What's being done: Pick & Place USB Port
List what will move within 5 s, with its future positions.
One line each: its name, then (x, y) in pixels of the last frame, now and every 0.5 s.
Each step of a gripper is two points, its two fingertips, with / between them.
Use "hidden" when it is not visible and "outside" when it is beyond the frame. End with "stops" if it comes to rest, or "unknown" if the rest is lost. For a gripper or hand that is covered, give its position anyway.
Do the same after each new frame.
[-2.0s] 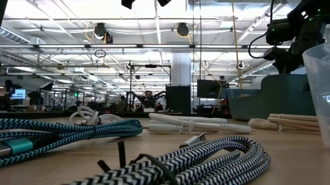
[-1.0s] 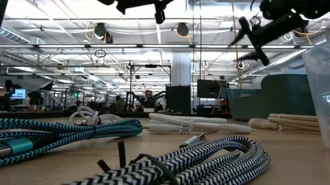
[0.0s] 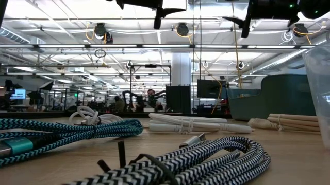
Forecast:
robot's right gripper: (229, 2)/(227, 16) outside/(226, 9) outside/(234, 13) (255, 63)/(258, 67) (261, 84)/(264, 85) (266, 93)/(269, 92) (284, 97)/(288, 94) (284, 97)/(287, 96) (287, 102)/(288, 101) (286, 101)/(286, 101) (283, 99)/(283, 98)

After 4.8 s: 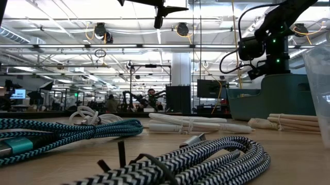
coiled white cable: (96, 117) (96, 117) (96, 117) (96, 117) (96, 117) (96, 117) (96, 117) (96, 117) (96, 117) (96, 118) (102, 109)
robot's left gripper: (189, 7)/outside (189, 7)/outside (189, 9)/outside (189, 9)/outside (187, 12)/(190, 0) (181, 10)/outside (125, 38)/(127, 23) (111, 81)/(123, 75) (87, 76)/(105, 69) (85, 112)/(106, 106) (90, 129)/(106, 127)
robot's right gripper: (284, 99)/(284, 99) (282, 96)/(281, 95) (283, 96)/(282, 94) (283, 94)/(280, 90) (255, 70)/(258, 66) (217, 20)/(220, 32) outside outside outside outside outside

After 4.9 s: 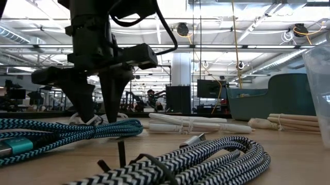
coiled white cable: (98, 120) (119, 65) (132, 28) hidden hidden hidden hidden hidden hidden hidden hidden
robot's left gripper: (86, 130)/(106, 127) (119, 114)/(119, 113) outside outside outside outside outside outside outside outside outside

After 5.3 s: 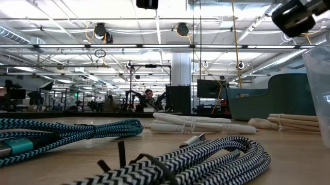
teal braided USB cable: (66, 138) (66, 138) (66, 138) (66, 138) (66, 138) (66, 138) (66, 138) (66, 138) (66, 138) (68, 137) (75, 134)
long white cable bundle: (201, 124) (201, 124) (201, 124) (201, 124) (201, 124) (201, 124) (201, 124) (201, 124) (201, 124) (203, 124) (209, 124)
clear plastic container: (319, 94) (319, 94) (319, 94) (316, 95) (311, 97) stops
robot's left gripper: outside outside outside outside (186, 1)/outside (132, 45)/(145, 25) (60, 80)/(75, 53) (41, 103)/(55, 85) (63, 142)/(74, 132) (68, 157)/(79, 152) (115, 111)/(116, 110)

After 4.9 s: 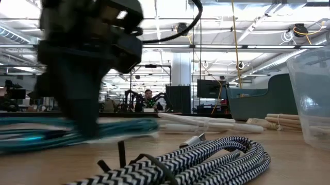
robot's left gripper: (87, 141)/(89, 140) outside outside outside outside outside outside outside outside outside outside

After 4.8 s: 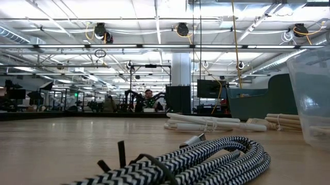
robot's right gripper: outside outside outside outside outside outside outside outside outside/(257, 13) (242, 4)/(239, 19) (263, 18)/(259, 29)

